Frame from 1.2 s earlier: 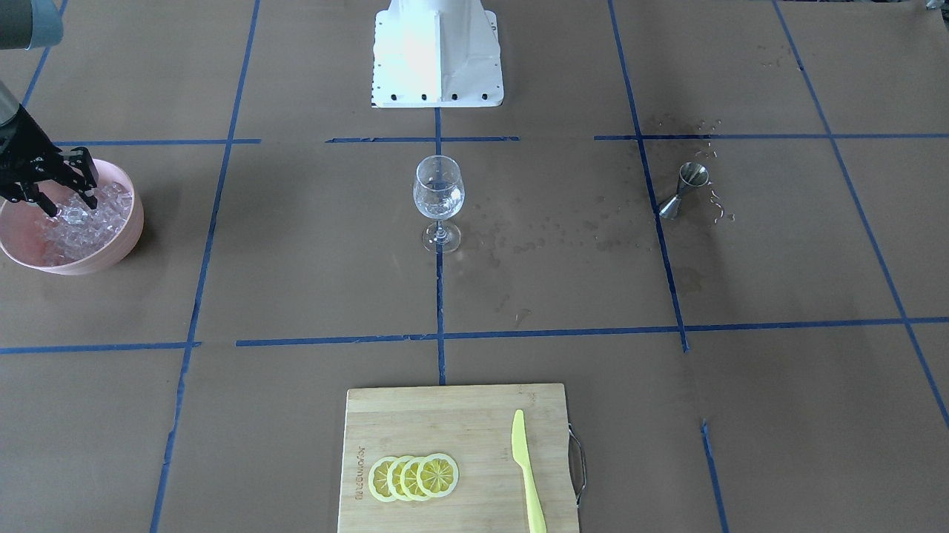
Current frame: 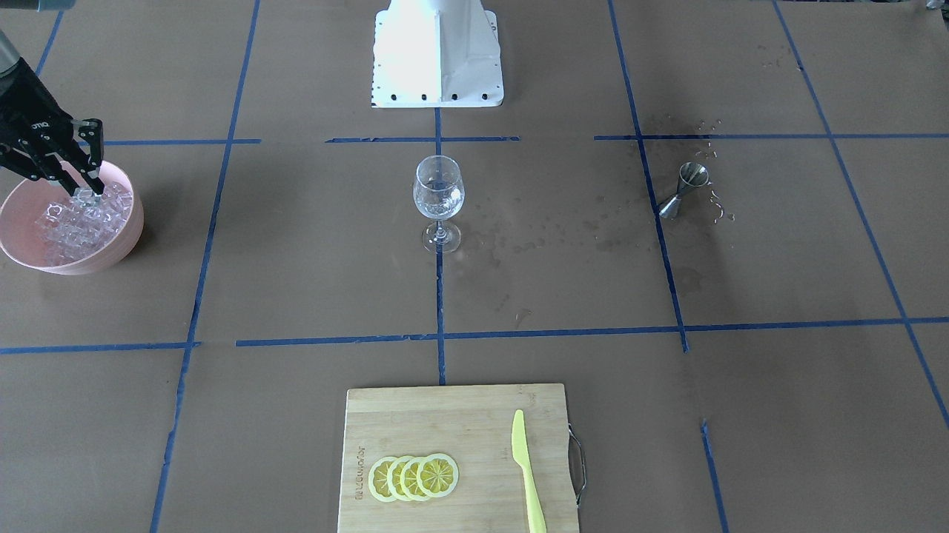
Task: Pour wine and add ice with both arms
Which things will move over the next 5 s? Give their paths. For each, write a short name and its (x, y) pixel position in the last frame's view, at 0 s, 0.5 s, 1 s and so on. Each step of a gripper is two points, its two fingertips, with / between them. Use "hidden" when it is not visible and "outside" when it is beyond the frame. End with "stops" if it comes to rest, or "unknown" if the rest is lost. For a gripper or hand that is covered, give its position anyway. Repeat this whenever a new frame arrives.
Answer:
clear ice cube: (86, 195) (198, 175) (291, 161) (350, 158) (410, 156) (435, 177) (437, 194) stops
robot's right gripper: (78, 195)/(59, 199) (186, 178)/(166, 183) (340, 153)/(321, 156) (424, 160)/(406, 161) (441, 154)/(423, 155) (454, 150)/(416, 153) (456, 151)/(391, 155) (343, 184)/(272, 193) (151, 212)/(71, 224) outside outside

